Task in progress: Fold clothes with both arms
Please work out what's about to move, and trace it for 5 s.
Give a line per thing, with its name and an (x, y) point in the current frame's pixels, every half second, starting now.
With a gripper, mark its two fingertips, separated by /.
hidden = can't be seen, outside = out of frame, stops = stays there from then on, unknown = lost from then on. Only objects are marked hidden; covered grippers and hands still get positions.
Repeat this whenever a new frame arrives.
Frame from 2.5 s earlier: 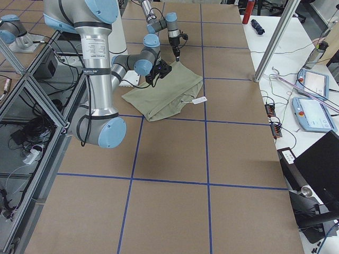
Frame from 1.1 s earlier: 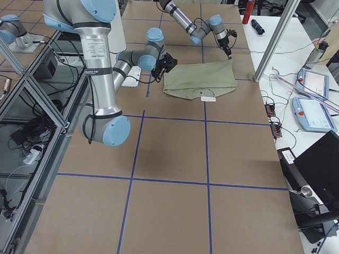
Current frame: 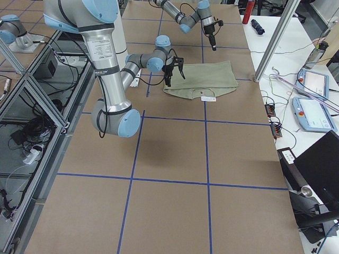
robot's right gripper: (171, 76)/(169, 86) (169, 79)/(172, 87) (168, 84)/(170, 88) (168, 86)/(168, 87) (170, 87)/(170, 87) (163, 91)/(163, 92) (165, 89)/(165, 91) (168, 82)/(166, 91) (171, 86)/(164, 95) stops

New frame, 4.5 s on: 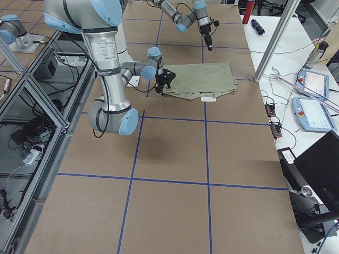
robot's left gripper: (210, 51)/(211, 52) (209, 51)/(210, 52) (209, 51)/(210, 52) (209, 51)/(210, 52) (209, 51)/(210, 52) (209, 51)/(210, 52) (198, 51)/(200, 51) (176, 59)/(178, 59) (166, 63)/(168, 64) (161, 65)/(163, 66) (161, 66)/(163, 67)
robot's right gripper: (169, 89)/(163, 95) (171, 88)/(165, 94) (171, 89)/(165, 95) (171, 90)/(166, 95) (169, 92)/(168, 93) (170, 91)/(169, 92) (168, 88)/(168, 89) (166, 87)/(166, 87) stops

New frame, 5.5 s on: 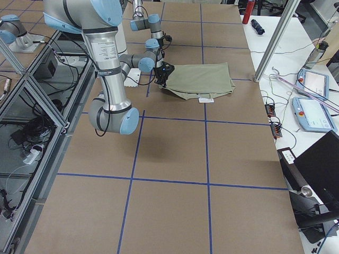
olive green shirt with tag: (197, 80) (190, 80) (184, 79) (184, 79) (189, 80) (192, 81) (194, 83) stops
robot's left gripper: (162, 64)/(162, 64) (160, 53)/(160, 53) (157, 50)/(158, 50) (161, 47)/(161, 47) (182, 47)/(183, 47) (197, 54)/(197, 54) (207, 60)/(207, 61) (215, 56)/(217, 57) (213, 48)/(214, 49) (208, 30)/(207, 32) (203, 12)/(201, 14)
robot's right gripper: (165, 87)/(165, 87) (159, 84)/(159, 84) (146, 76)/(146, 76) (154, 75)/(154, 75) (176, 75)/(176, 76) (194, 85)/(193, 85) (203, 90)/(202, 90) (217, 91)/(215, 97) (223, 96)/(222, 106) (223, 119)/(225, 132) (214, 142)/(216, 157)

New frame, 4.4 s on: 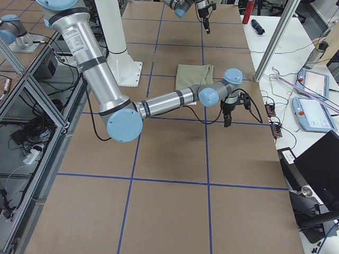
robot's left gripper: (209, 34)/(209, 36) (204, 16)/(202, 18) (202, 1)/(200, 4) outside outside outside outside outside stops
robot's right gripper: (224, 113)/(226, 125) (217, 138)/(219, 153) (209, 151)/(211, 168) (207, 155)/(207, 173) (204, 156)/(205, 174) (201, 158)/(203, 175) (199, 157)/(201, 175) (196, 157)/(198, 174) (195, 157)/(196, 174) stops

